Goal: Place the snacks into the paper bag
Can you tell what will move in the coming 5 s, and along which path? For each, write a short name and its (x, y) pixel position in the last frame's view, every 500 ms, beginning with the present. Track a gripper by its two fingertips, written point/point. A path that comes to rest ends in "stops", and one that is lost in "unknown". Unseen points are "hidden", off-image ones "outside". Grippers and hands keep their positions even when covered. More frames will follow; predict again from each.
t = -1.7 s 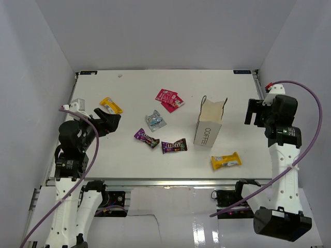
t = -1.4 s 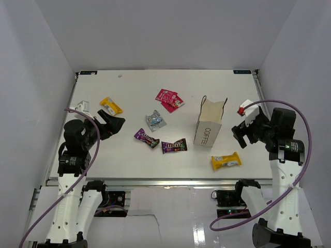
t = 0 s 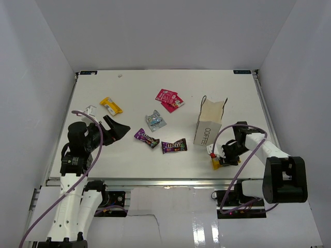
yellow snack bar: (226, 161) (219, 136) (213, 111) (207, 97) hidden hidden hidden hidden hidden hidden hidden
brown M&M's packet: (174, 146) (174, 146) (174, 146) (174, 146) (174, 146) (174, 146) (174, 146) (174, 146) (180, 135) (193, 111) (212, 98)
robot's left gripper: (118, 132)/(129, 127) (119, 132)/(130, 127) (119, 132)/(130, 127) (119, 132)/(130, 127) (120, 132)/(130, 128) (133, 134)/(144, 132) (167, 136)/(177, 146) (173, 139)/(179, 148) (173, 148)/(173, 150) (191, 111)/(192, 113) (216, 96)/(217, 97)
robot's right gripper: (224, 166)/(222, 158) (208, 152)/(207, 149) (196, 103)/(198, 99) (205, 97)/(207, 94) (204, 102)/(210, 95) (204, 110)/(211, 92) (208, 139)/(211, 119) (209, 138)/(213, 119) (210, 136)/(214, 118) (221, 104)/(234, 91) (227, 95)/(243, 85)

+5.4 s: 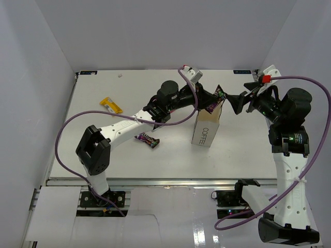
brown M&M's packet: (215, 100) (214, 110) (211, 117) hidden hidden (210, 119) (210, 119) (210, 119) hidden (210, 119) (210, 119)
purple candy packet: (146, 138) (146, 138) (146, 138) (146, 138) (146, 138) (146, 138) (146, 138) (149, 138) (175, 111) (203, 92) (207, 95)
robot's left gripper: (217, 97)/(218, 98) (215, 96)/(220, 101) (214, 91)/(221, 98) (166, 82)/(179, 90) (116, 119)/(130, 118) (115, 127)/(129, 124) (112, 129)/(125, 125) (110, 131)/(122, 125) (115, 135)/(128, 128) (119, 133)/(133, 127) (120, 133)/(134, 127)
robot's right gripper: (227, 94)/(244, 84) (227, 95)/(244, 84) (218, 108)/(228, 91) (203, 127)/(204, 106) (166, 148)/(169, 130) (144, 145)/(152, 132) (143, 146)/(149, 136) (150, 142)/(151, 140) (167, 120)/(167, 117) (202, 95)/(204, 93) (203, 100)/(206, 97)

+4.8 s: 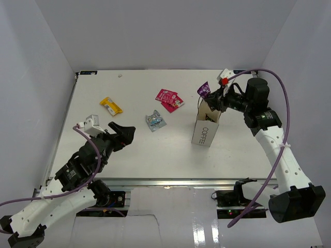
yellow snack bar: (111, 106) (111, 106) (111, 106) (112, 106) (112, 106) (113, 106) (121, 104) (158, 98) (197, 93) (214, 92) (212, 108)
robot's left gripper: (120, 133)/(134, 127) (121, 133)/(134, 128) (123, 124)/(138, 117) (105, 119)/(116, 109) (106, 107)/(117, 99) (108, 105)/(115, 101) (116, 108)/(118, 107) (156, 94)/(158, 94) (202, 84)/(203, 85) (216, 88)/(219, 89) (214, 87)/(219, 90)
robot's right gripper: (205, 98)/(206, 96) (202, 101)/(206, 95) (201, 102)/(211, 88) (213, 103)/(224, 88) (215, 109)/(226, 95) (217, 108)/(228, 95) (216, 108)/(227, 95) (216, 106)/(228, 94) (223, 99)/(238, 91) (232, 92)/(250, 89) (229, 93)/(246, 89)

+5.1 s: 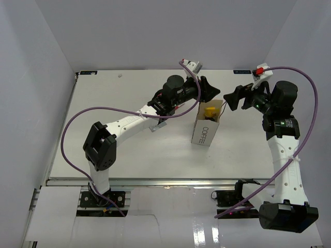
silver-blue snack pouch: (156, 121) (156, 121) (156, 121) (156, 121) (156, 121) (156, 120) (154, 122) (162, 111) (203, 89) (212, 94) (210, 106)
robot's left gripper: (213, 87)/(220, 90) (212, 76)/(220, 82) (137, 96)/(151, 99) (118, 129)/(132, 129) (122, 134)/(136, 131) (125, 134)/(139, 131) (122, 136)/(135, 132) (125, 133)/(139, 129) (134, 130)/(149, 129) (139, 129)/(153, 129) (141, 129)/(156, 128)
robot's right gripper: (225, 95)/(240, 89) (217, 99)/(227, 83) (176, 103)/(181, 85) (151, 127)/(160, 116) (150, 121)/(161, 112) (154, 120)/(161, 114) (155, 120)/(155, 120) (161, 106)/(161, 105) (210, 82)/(210, 81) (217, 89)/(217, 88) (210, 101)/(212, 96)

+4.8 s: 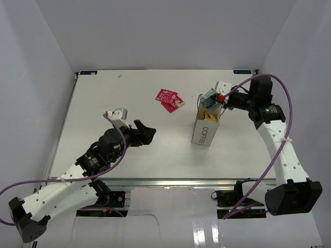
silver-blue snack pouch: (211, 101) (208, 117) stops
red snack packet: (167, 96) (167, 96) (167, 96) (167, 96) (167, 96) (168, 97) (159, 102) (150, 108) (150, 108) (153, 110) (156, 111)
red snack packet: (173, 103) (173, 103) (173, 103) (173, 103) (173, 103) (173, 103) (163, 108) (153, 112) (152, 115) (151, 121) (151, 128)
robot's left gripper: (140, 130)/(155, 129) (146, 121)/(160, 115) (158, 104)/(167, 92) (163, 101)/(170, 88) (162, 100)/(170, 88) (161, 101)/(169, 92) (152, 106)/(163, 100) (142, 111)/(153, 109) (144, 110)/(152, 109) (147, 120)/(149, 120) (153, 118)/(155, 118)
robot's right gripper: (211, 97)/(212, 95) (210, 102)/(212, 96) (224, 87)/(239, 71) (223, 101)/(236, 90) (222, 102)/(235, 93) (221, 101)/(235, 92) (221, 102)/(235, 93) (221, 101)/(235, 93) (221, 101)/(235, 93) (220, 102)/(233, 93) (216, 114)/(223, 98)

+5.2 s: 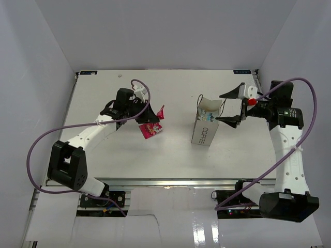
red snack packet: (160, 113) (163, 131) (162, 142) (162, 144) (164, 144) (183, 118) (202, 101) (204, 108) (204, 113) (207, 112) (208, 112)
robot's left gripper: (157, 121)/(159, 120) (163, 136)/(163, 137) (163, 146)/(163, 146) (163, 146)/(164, 146) (162, 143)/(165, 145) (158, 118)/(164, 126) (156, 121)/(163, 128) (154, 123)/(161, 130) (151, 123)/(160, 128) (147, 123)/(158, 127) (149, 118)/(162, 122)
robot's right gripper: (214, 117)/(218, 97) (181, 144)/(169, 126) (173, 143)/(161, 127) (167, 142)/(164, 138) (167, 139)/(166, 138) (194, 110)/(194, 109) (210, 96)/(210, 95) (211, 106)/(211, 105) (212, 111)/(210, 104) (207, 106)/(207, 98) (200, 126)/(201, 111)

